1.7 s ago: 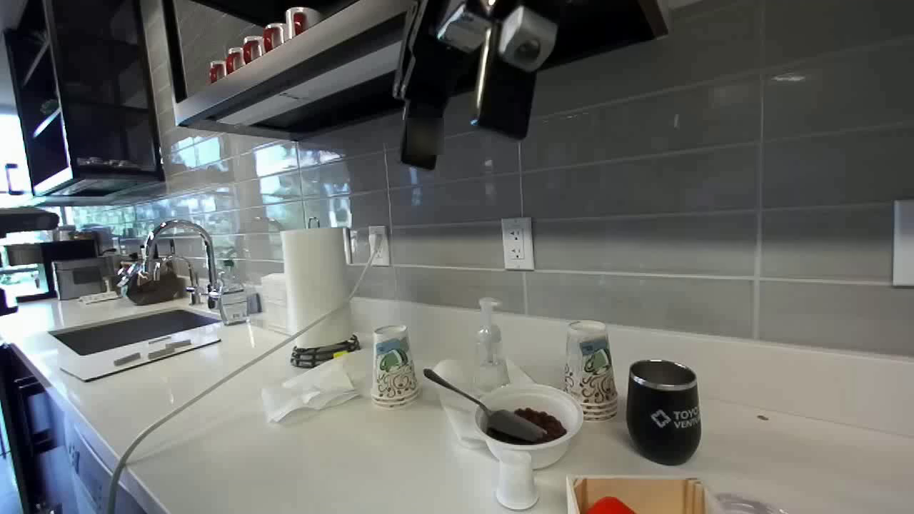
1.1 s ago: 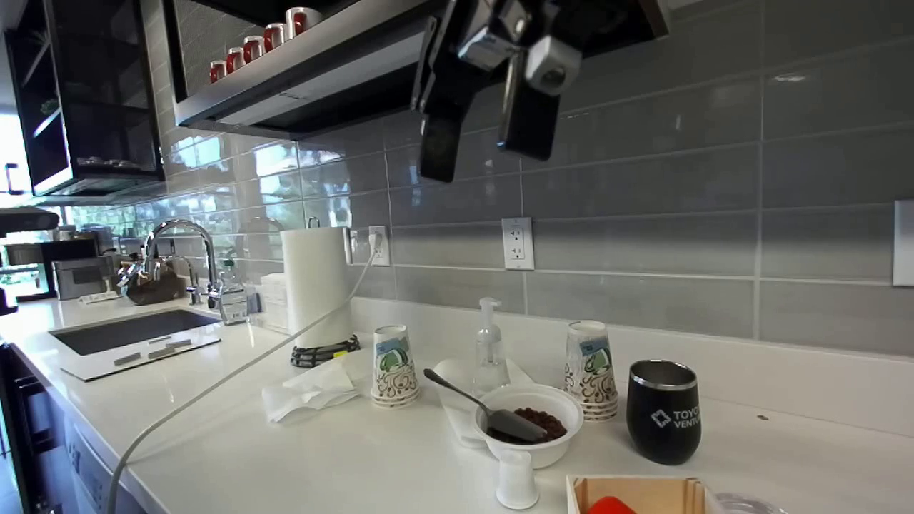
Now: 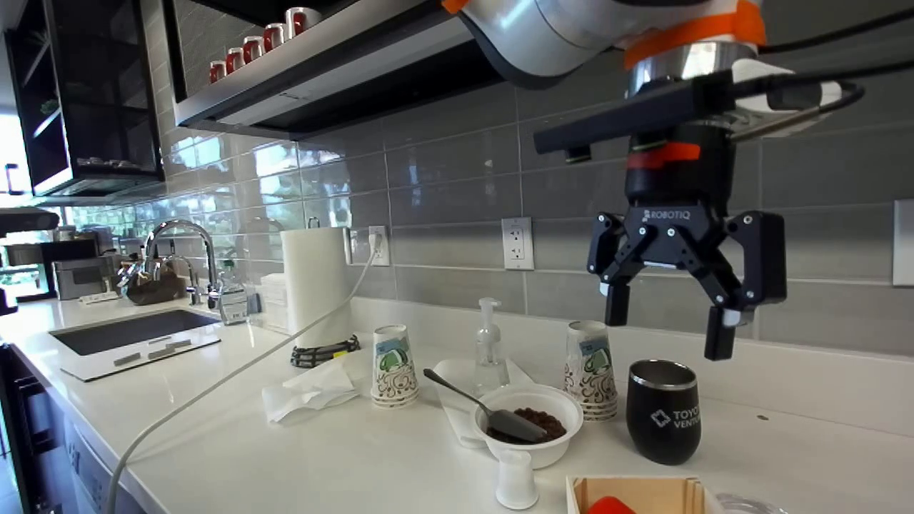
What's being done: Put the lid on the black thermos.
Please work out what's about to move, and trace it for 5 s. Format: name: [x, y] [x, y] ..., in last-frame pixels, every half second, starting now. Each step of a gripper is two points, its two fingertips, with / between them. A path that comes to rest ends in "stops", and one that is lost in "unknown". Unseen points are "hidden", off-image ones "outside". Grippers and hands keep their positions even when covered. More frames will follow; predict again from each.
clear plastic lid: [747, 511] [747, 511] [747, 511] [747, 511] [747, 511] [747, 511] [747, 511] [747, 511] [747, 511] [751, 512] [772, 503]
gripper: [717, 359]/[620, 329] [755, 429]/[663, 385] [796, 492]/[702, 435] outside/[708, 475] outside/[715, 484] outside/[712, 484] outside/[717, 491] outside/[726, 496] outside/[726, 497] outside/[728, 503] outside/[733, 499]

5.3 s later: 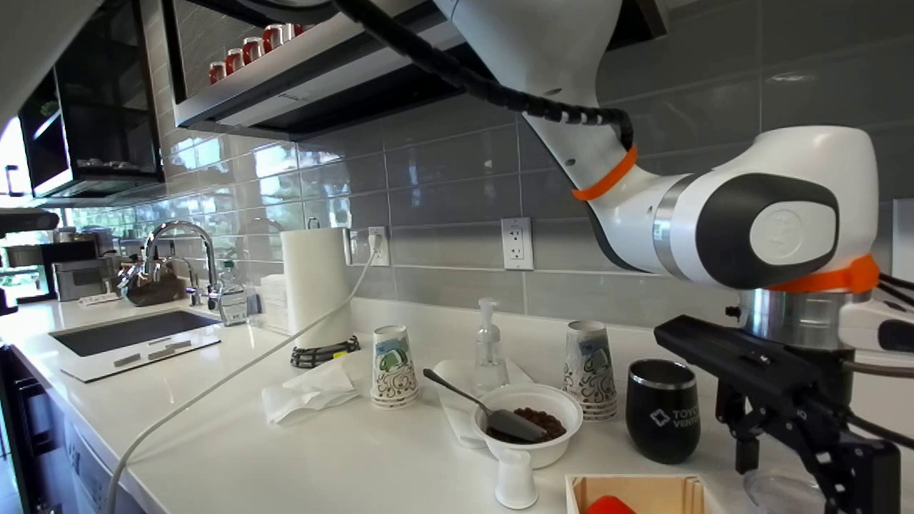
clear plastic lid: [788, 495] [779, 431] [733, 376] [686, 350] [674, 349] [667, 352] [665, 359] [663, 366] stops
gripper: outside/[751, 478] [829, 468]/[746, 415] [769, 398]/[700, 361] [708, 365]/[652, 338] [701, 365]/[646, 339] [692, 372]/[639, 346] [683, 380]/[631, 355] [687, 382]/[634, 357] [690, 385]/[636, 360] [693, 382]/[635, 355] [696, 377]/[637, 351]

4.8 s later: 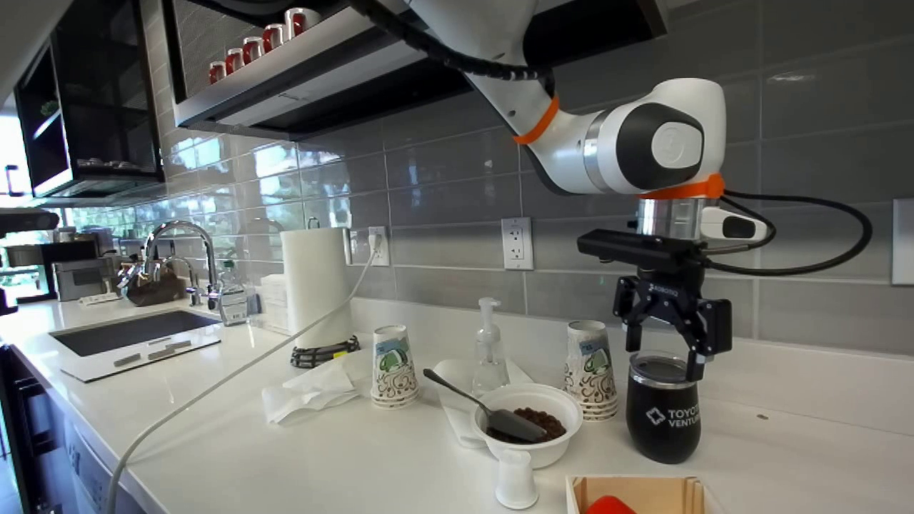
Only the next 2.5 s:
gripper: [694, 380]/[636, 353] [697, 368]/[638, 343] [679, 362]/[619, 337] [635, 367]/[577, 338] [579, 378]/[523, 346] [540, 381]/[484, 348]

